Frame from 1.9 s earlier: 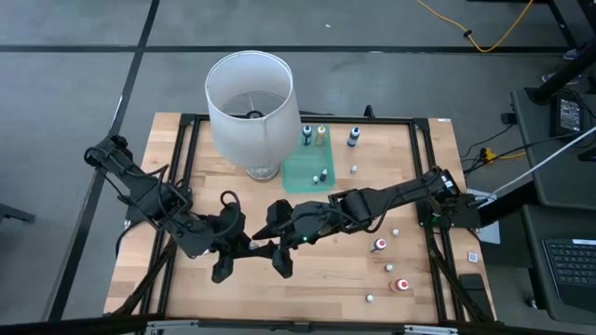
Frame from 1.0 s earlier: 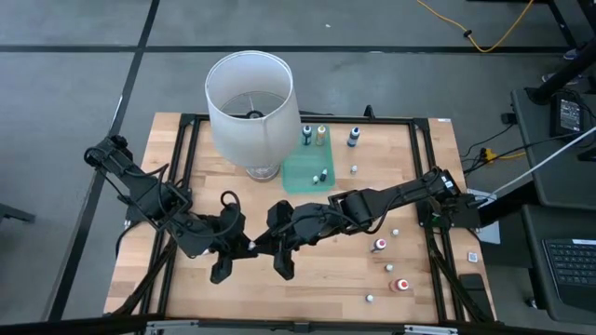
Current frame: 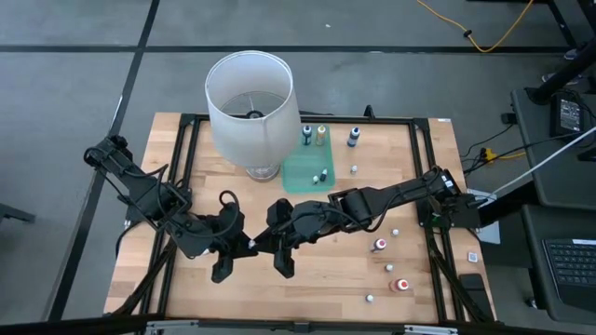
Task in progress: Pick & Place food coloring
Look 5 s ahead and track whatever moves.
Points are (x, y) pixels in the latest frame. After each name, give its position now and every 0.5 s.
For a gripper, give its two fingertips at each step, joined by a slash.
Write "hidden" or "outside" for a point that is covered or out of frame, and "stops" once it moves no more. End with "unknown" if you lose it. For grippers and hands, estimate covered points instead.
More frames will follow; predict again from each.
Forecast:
small pink food coloring bottle: (254, 244) (254, 243) (254, 242) (254, 239) (254, 237) (262, 231) (271, 224) (280, 217) (282, 215) stops
robot's left gripper: (260, 245)/(261, 250) (261, 243)/(262, 247) (262, 241)/(262, 246) (263, 238)/(264, 244) (262, 238)/(262, 243) (257, 247)/(258, 251) (277, 255)/(276, 258) (291, 224)/(290, 226) (293, 216)/(292, 218) stops
robot's right gripper: (252, 248)/(253, 242) (252, 246)/(253, 241) (252, 245)/(253, 240) (251, 241)/(251, 241) (252, 239)/(253, 231) (258, 240)/(258, 231) (286, 262)/(284, 249) (301, 251)/(301, 232) (291, 236)/(292, 214) (283, 234)/(285, 213) (282, 227)/(284, 207)

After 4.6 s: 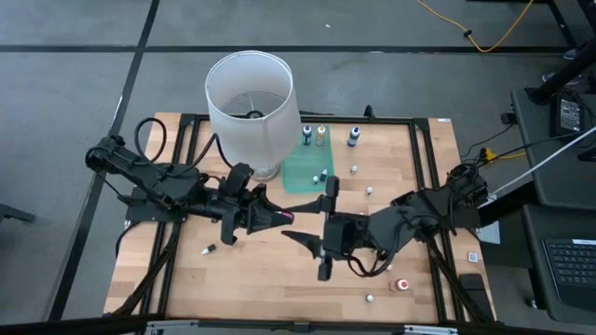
small pink food coloring bottle: (282, 214) (282, 211) (281, 209) (281, 208) (282, 208) (283, 203) (301, 217) (318, 217) (311, 222) (304, 228) (296, 232)
robot's left gripper: (293, 216)/(291, 219) (293, 215)/(293, 218) (291, 210)/(290, 213) (291, 210)/(290, 213) (291, 211)/(290, 214) (292, 205)/(292, 208) (307, 215)/(310, 218) (322, 214)/(325, 216) (333, 204)/(336, 205) (323, 242)/(325, 245) (302, 230)/(302, 232)
robot's right gripper: (282, 231)/(284, 211) (282, 227)/(284, 207) (286, 226)/(289, 206) (288, 225)/(292, 205) (287, 223)/(291, 203) (328, 208)/(338, 191) (359, 223)/(372, 206) (366, 235)/(378, 217) (365, 246)/(375, 228) (345, 285)/(345, 263) (302, 262)/(305, 242)

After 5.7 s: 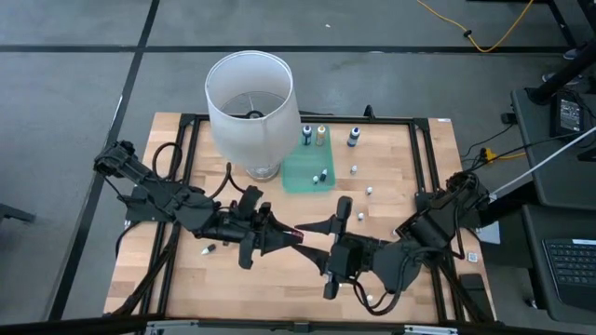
small pink food coloring bottle: (293, 234) (295, 233) (305, 230) (321, 213) (314, 192) (309, 185) (309, 187) (311, 192) (314, 214) (317, 247) (315, 260)
robot's left gripper: (302, 236)/(301, 239) (302, 236)/(301, 238) (298, 224)/(297, 230) (291, 194)/(292, 199) (294, 181)/(294, 183) (307, 175)/(306, 176) (310, 177)/(309, 177) (311, 179)/(310, 179) (317, 204)/(316, 207) (324, 241)/(323, 246) (318, 256)/(318, 261)
robot's right gripper: (293, 245)/(296, 227) (293, 240)/(294, 232) (307, 238)/(309, 231) (321, 215)/(325, 209) (314, 193)/(318, 188) (308, 189)/(312, 183) (308, 188)/(312, 182) (306, 192)/(311, 184) (317, 221)/(327, 205) (320, 249)/(326, 231) (331, 286)/(333, 267)

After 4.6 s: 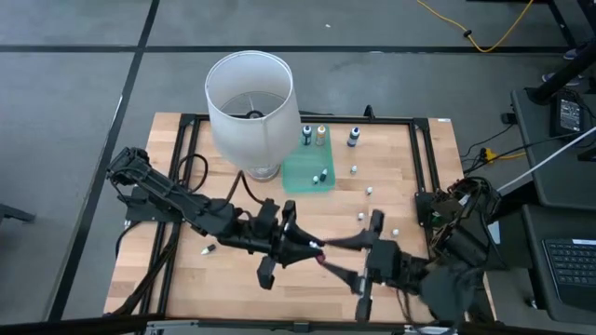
small pink food coloring bottle: (318, 253) (315, 261) (312, 269) (311, 272) (311, 272) (311, 272) (311, 272) hidden hidden hidden hidden
robot's left gripper: (324, 245)/(323, 250) (316, 259)/(317, 265) (315, 271)/(316, 275) (314, 269)/(316, 273) (317, 265)/(319, 269) (316, 265)/(320, 274) (292, 272)/(297, 286) (251, 271)/(253, 287) (233, 282)/(232, 300) (231, 281)/(230, 299) (234, 274)/(234, 292)
robot's right gripper: (318, 261)/(323, 243) (335, 287)/(337, 269) (337, 288)/(339, 270) (336, 296)/(337, 278) (336, 296)/(337, 277) (337, 294)/(338, 276) (338, 273)/(343, 249) (313, 280)/(314, 256) (304, 274)/(302, 253) (331, 279)/(329, 258) (342, 265)/(344, 245)

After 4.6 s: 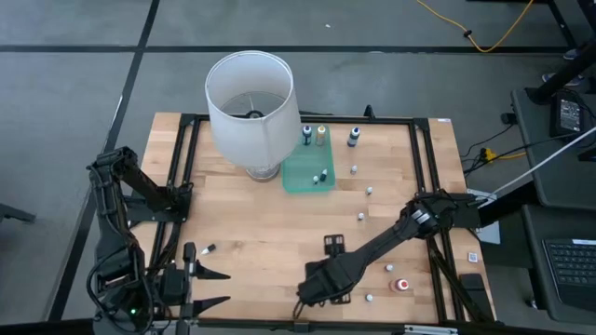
robot's left gripper: (232, 278)/(231, 296) (236, 271)/(237, 289) (238, 293)/(235, 312) (227, 323)/outside (223, 328)/outside stops
robot's right gripper: (337, 274)/(336, 254) (334, 267)/(336, 247) (323, 275)/(325, 254) (319, 279)/(319, 258) (317, 285)/(312, 265) (311, 276)/(307, 258) (311, 276)/(309, 266) (312, 270)/(312, 267) (313, 241)/(313, 237) (323, 190)/(323, 186) (325, 152)/(327, 149)

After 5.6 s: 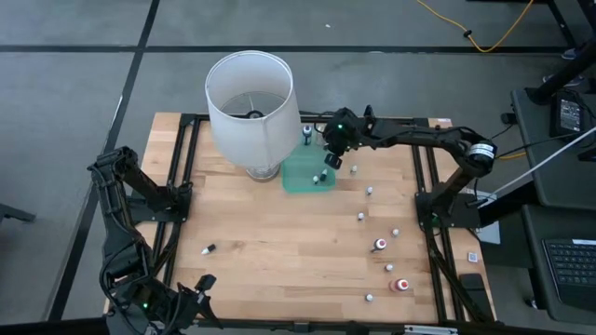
robot's right gripper: (325, 147)/(327, 144) (321, 165)/(322, 162) (321, 171)/(322, 166) (320, 169)/(322, 160) (321, 167)/(323, 157) (324, 198)/(327, 180) (327, 231)/(326, 209) (325, 254)/(325, 232) (324, 256)/(324, 234) stops

